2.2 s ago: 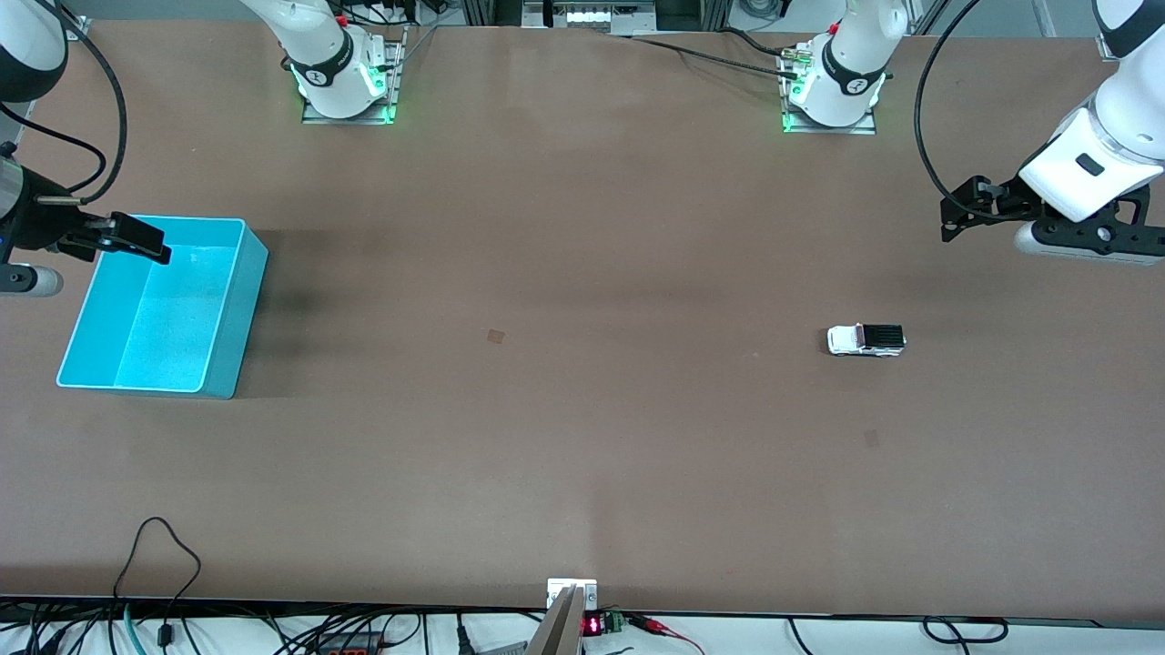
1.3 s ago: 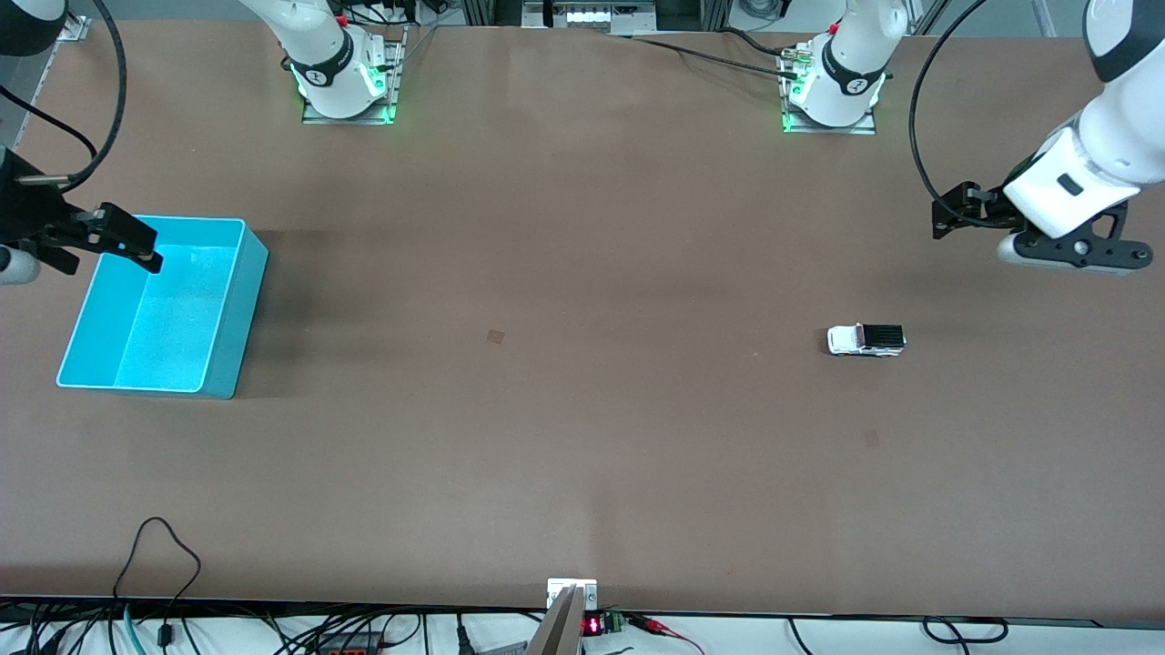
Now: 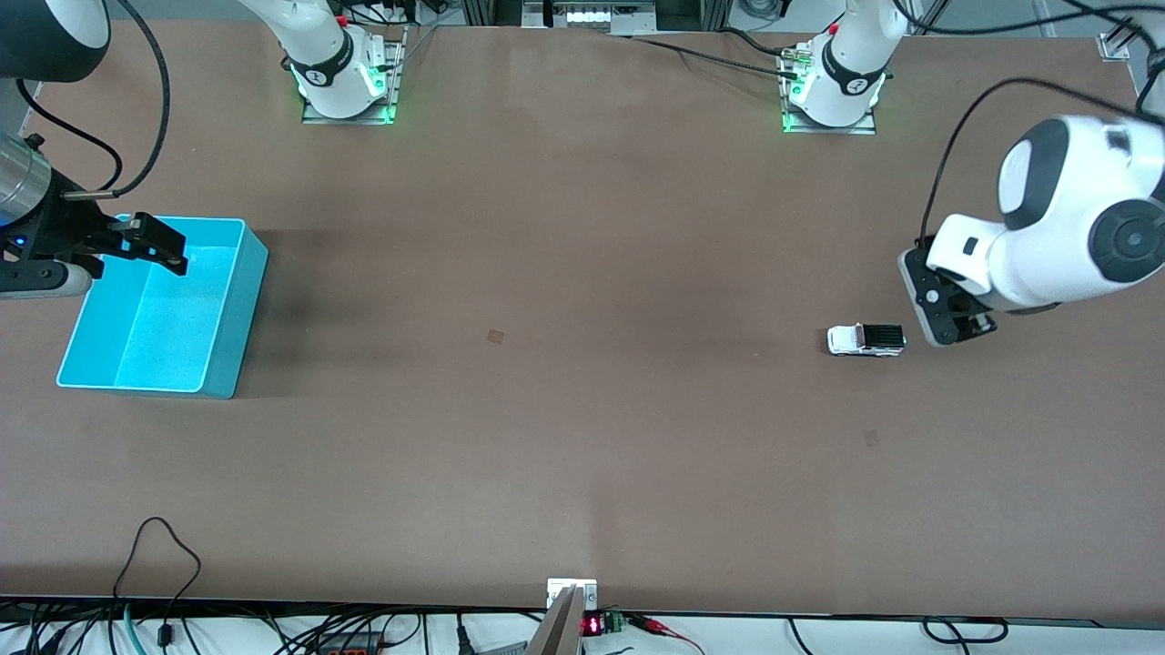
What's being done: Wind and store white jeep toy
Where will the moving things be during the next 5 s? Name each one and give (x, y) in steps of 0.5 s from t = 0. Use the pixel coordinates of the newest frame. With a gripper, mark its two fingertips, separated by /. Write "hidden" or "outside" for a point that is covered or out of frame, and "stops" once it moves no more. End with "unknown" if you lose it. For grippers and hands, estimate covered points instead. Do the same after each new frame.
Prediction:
white jeep toy: (867, 340) (867, 340) (867, 340) (874, 340) (882, 340) (894, 340) (960, 335) (973, 334) (966, 333) (905, 330) (798, 321)
robot's left gripper: (916, 265)/(938, 320) (896, 293)/(906, 343) (882, 310)/(889, 356) (874, 325)/(878, 353) (875, 329)/(878, 353) (904, 327)/(906, 351) (969, 322)/(972, 346) (994, 322)/(997, 347) (1005, 306)/(1008, 353) (995, 287)/(1004, 338) (979, 270)/(1004, 320)
robot's right gripper: (109, 271)/(184, 268) (108, 267)/(180, 266) (115, 267)/(170, 267) (104, 265)/(175, 264) (102, 263)/(174, 263) (103, 263)/(176, 262) (104, 258)/(178, 256) (116, 236)/(192, 229) (113, 197)/(191, 191) (40, 220)/(114, 222) (64, 224)/(136, 226)

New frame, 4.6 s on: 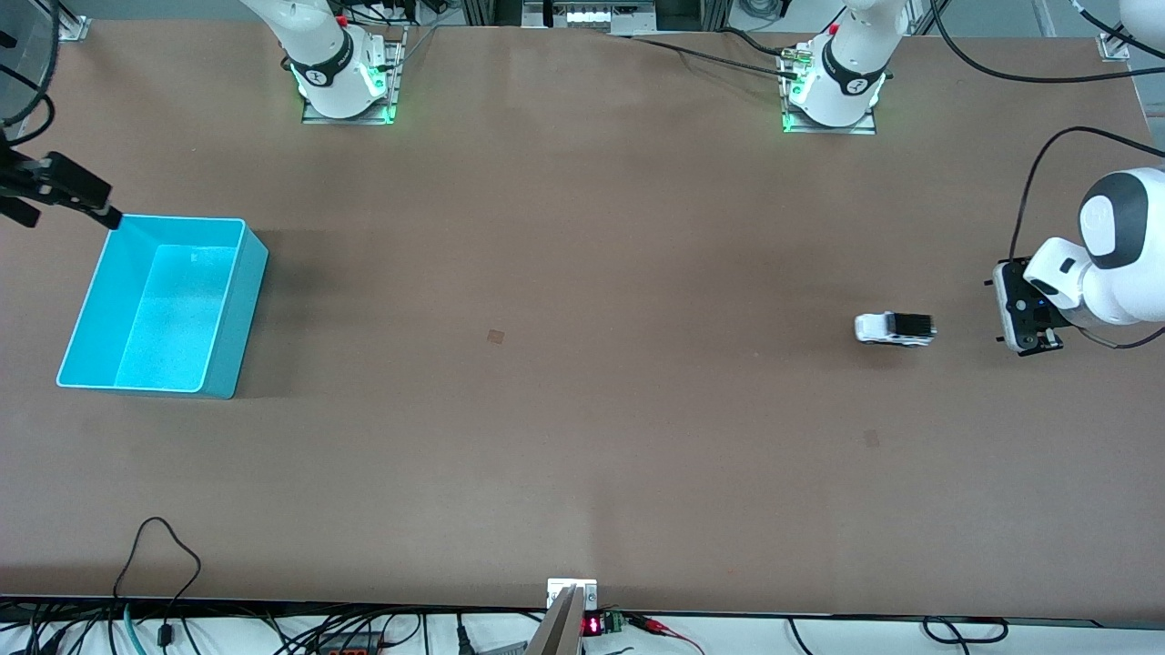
white jeep toy: (896, 329) (781, 320) (641, 309) (503, 299) (377, 289) (335, 286) (314, 284) (293, 282) stops
robot's left gripper: (991, 284)/(1002, 335) (977, 269)/(1006, 318) (948, 253)/(1003, 289) (949, 255)/(1019, 268) (970, 239)/(1041, 241) stops
robot's right gripper: (47, 222)/(121, 224) (66, 224)/(138, 226) (72, 196)/(145, 198) (87, 196)/(159, 196) (97, 198)/(169, 198) (102, 201)/(173, 201) (158, 208)/(225, 188) (219, 262)/(262, 214) (249, 279)/(270, 229) (267, 288)/(281, 242) (284, 298)/(295, 255)

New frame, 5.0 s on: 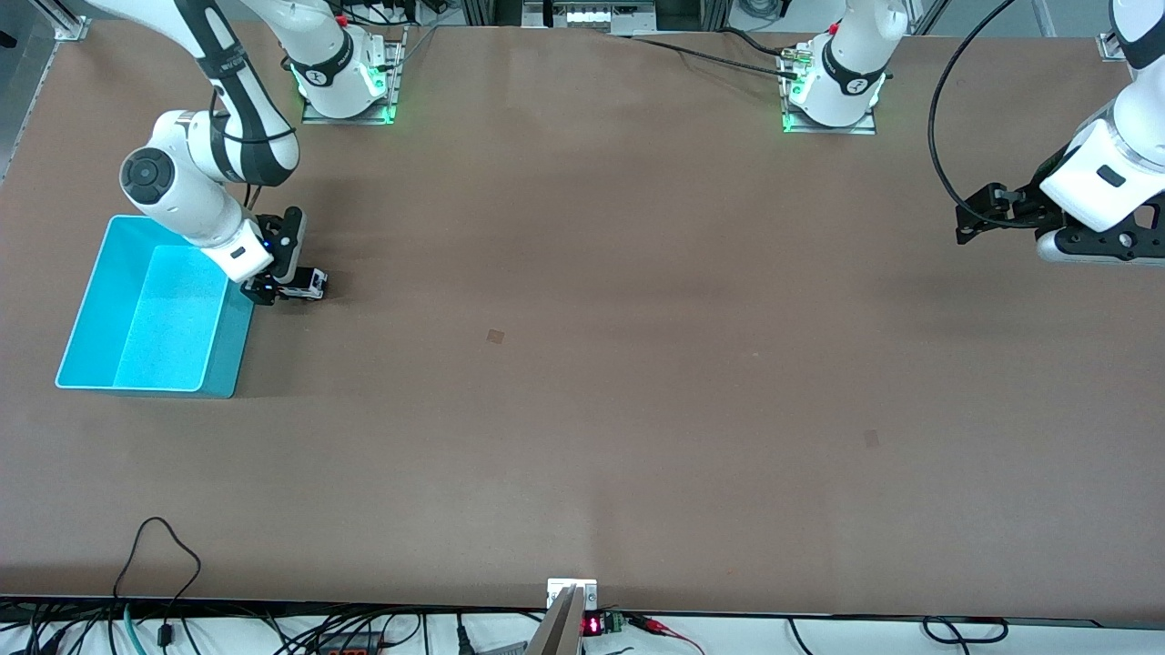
white jeep toy: (293, 282) (282, 287) (272, 292) (261, 296) (189, 289) (160, 283) (177, 279) (188, 277) (192, 279) stops
robot's right gripper: (284, 298)/(295, 255) (290, 299)/(299, 262) (291, 295)/(296, 273) (255, 312)/(264, 286) (170, 302)/(196, 286) (134, 279)/(163, 275) (159, 276)/(185, 277) (180, 283)/(204, 284) (179, 285)/(207, 286) (137, 300)/(187, 300) (128, 308)/(188, 295)

